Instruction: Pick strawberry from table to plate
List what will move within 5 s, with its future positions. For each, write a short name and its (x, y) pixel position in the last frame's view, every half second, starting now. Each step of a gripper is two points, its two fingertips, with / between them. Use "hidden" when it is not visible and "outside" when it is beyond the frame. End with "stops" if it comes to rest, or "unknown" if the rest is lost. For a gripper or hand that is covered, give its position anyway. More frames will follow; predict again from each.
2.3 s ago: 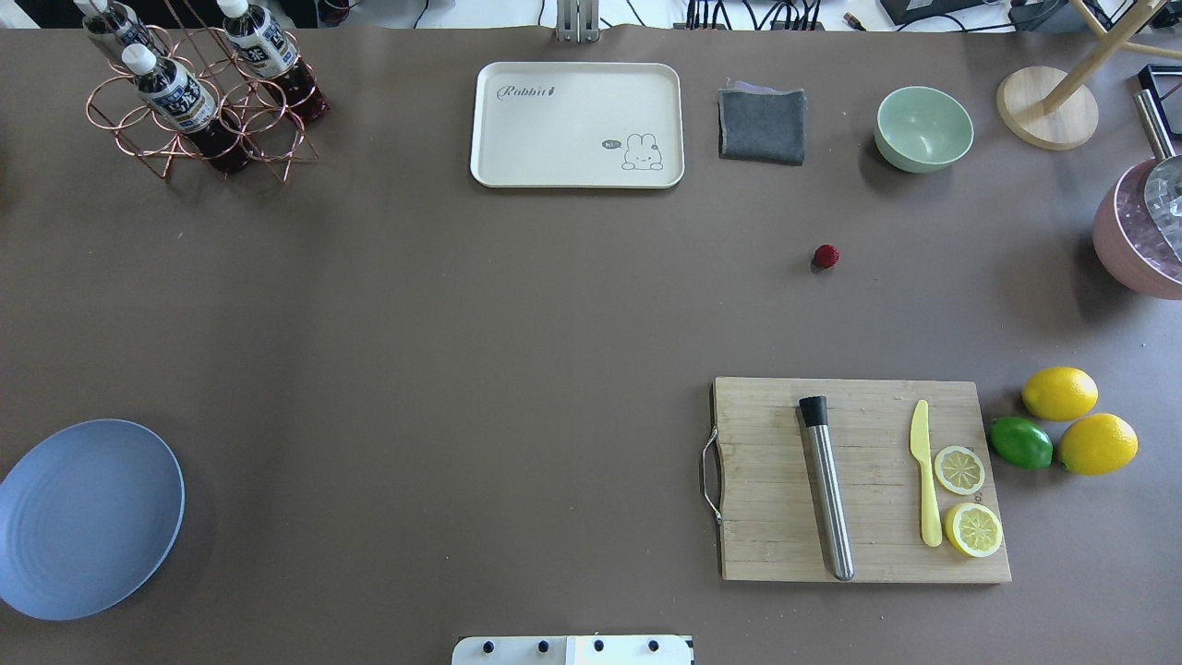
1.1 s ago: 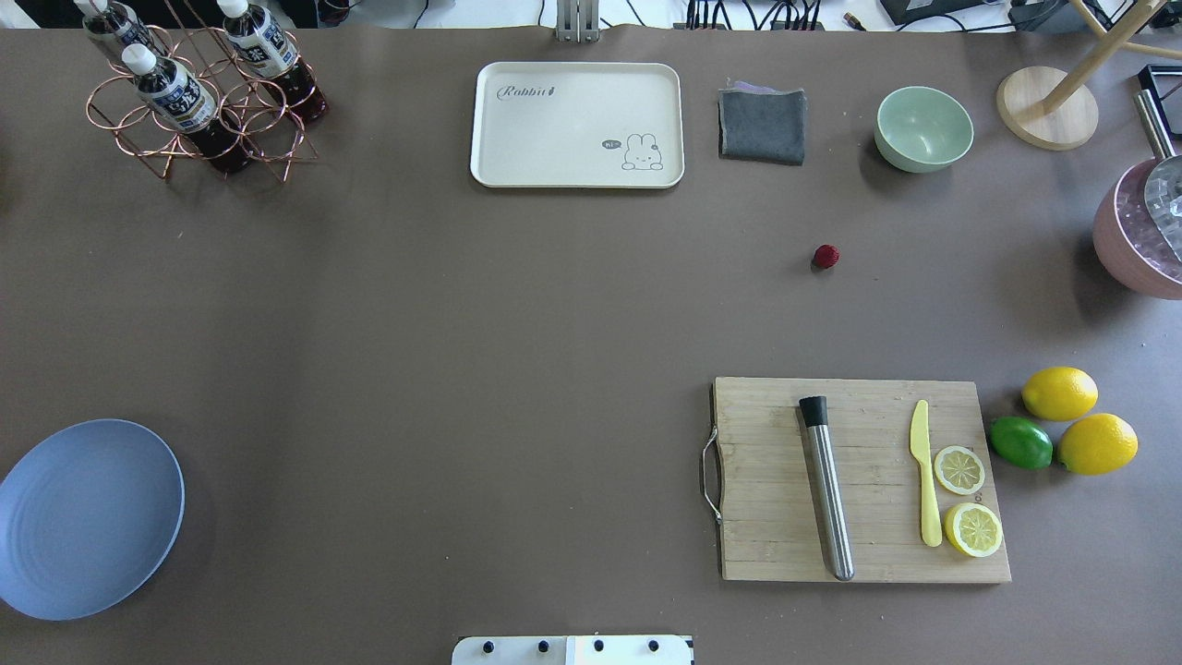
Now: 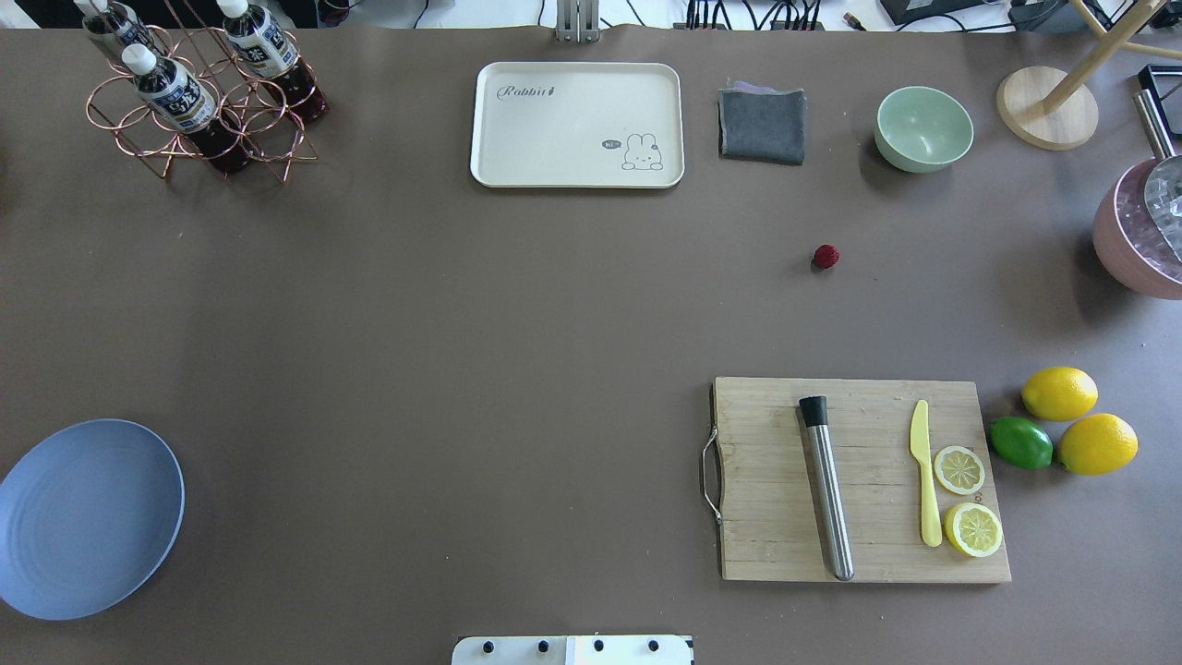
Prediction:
blue plate: (85, 519) (85, 519) (85, 519) (85, 519) (85, 519) (85, 519) (86, 520) (101, 513) (172, 460) (292, 361) (428, 307)
robot's left gripper: outside outside outside outside (4, 400)/(31, 427) (32, 422)/(53, 447) (59, 442)/(71, 462) (77, 447)/(81, 454) (125, 411)/(126, 413) (234, 328)/(236, 329) (354, 278)/(356, 278)

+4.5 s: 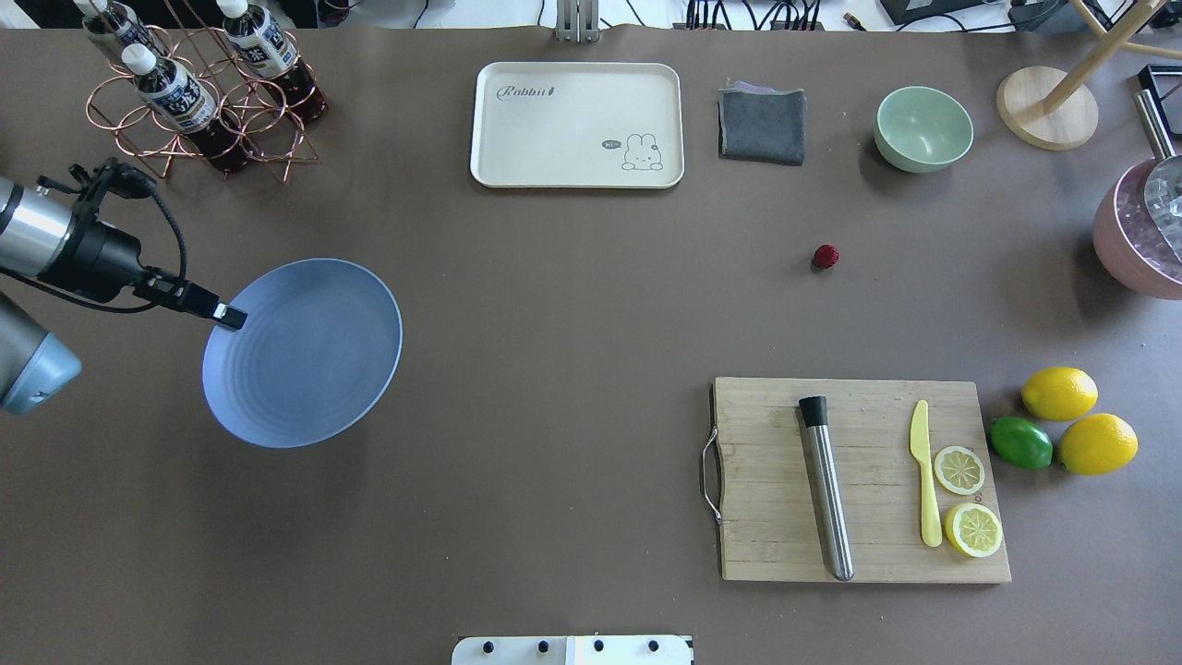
blue plate: (303, 353) (439, 302) (508, 294) (558, 294) (573, 305) stops
robot's left gripper: (243, 321)/(245, 322) (365, 277)/(367, 277) (451, 270)/(454, 270) (483, 274)/(486, 275) (498, 286)/(500, 286) (495, 286)/(511, 289) (407, 239)/(460, 245) (243, 160)/(293, 171) (17, 93)/(68, 119) outside outside
robot's right gripper: outside outside outside outside outside outside outside outside outside (1168, 220)/outside (986, 214)/(1055, 216)

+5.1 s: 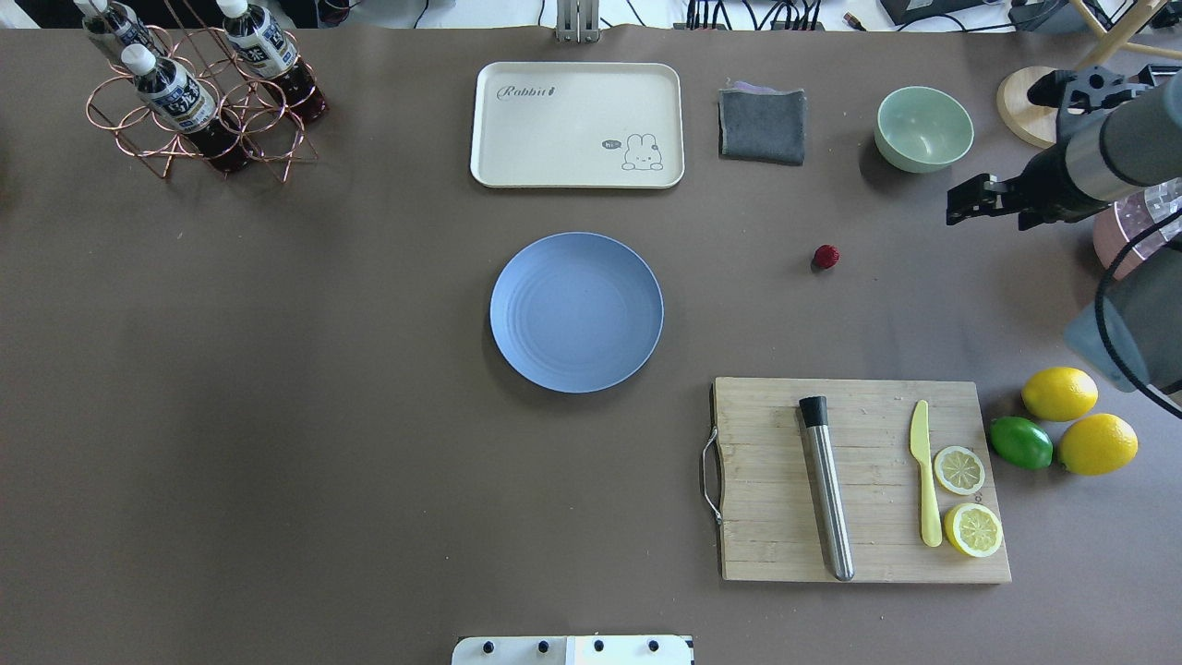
red strawberry: (826, 257) (826, 257) (826, 257) (826, 257) (825, 257) (817, 253) (766, 233) (660, 250) hidden hidden hidden
robot's right gripper: (949, 218)/(1017, 221) (836, 235)/(898, 242) (808, 252)/(863, 256) (804, 254)/(852, 257) (802, 254)/(845, 255) (806, 252)/(829, 253) (765, 229)/(787, 232) (649, 240)/(671, 249) (584, 285)/(605, 296) (569, 303)/(590, 314) (572, 310)/(593, 319)

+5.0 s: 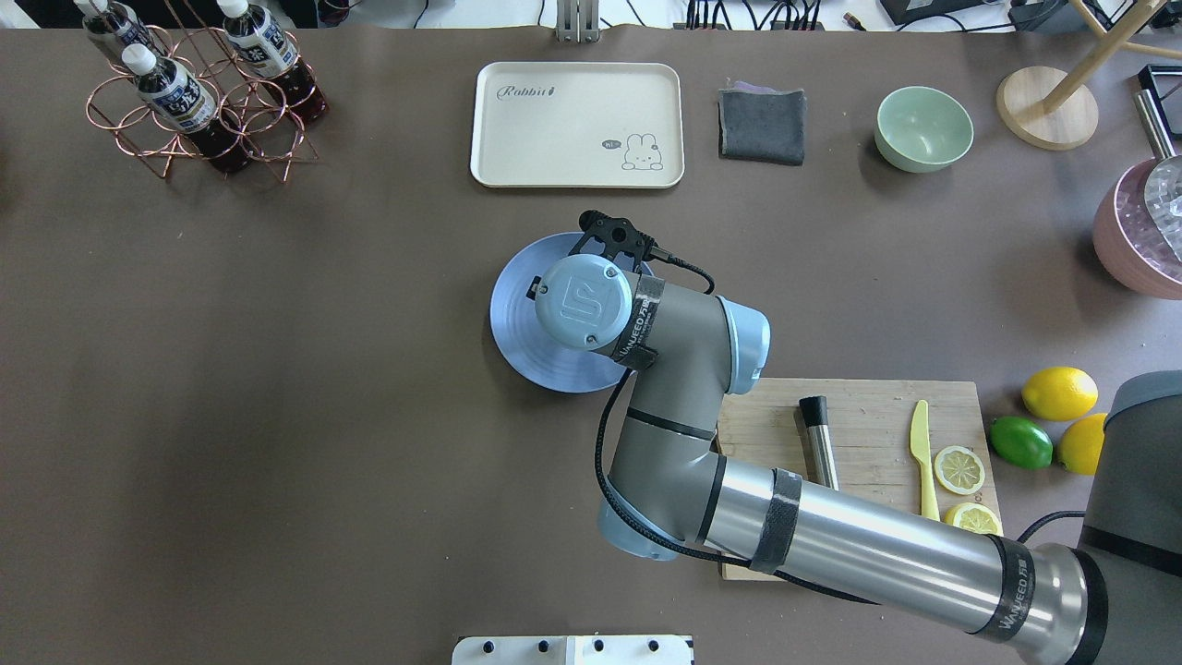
robot's right gripper: (572, 309)/(593, 319) (566, 306)/(600, 320) (571, 241)/(635, 268) (712, 175)/(779, 196) (913, 172)/(992, 175) (1154, 201)/outside outside outside stops

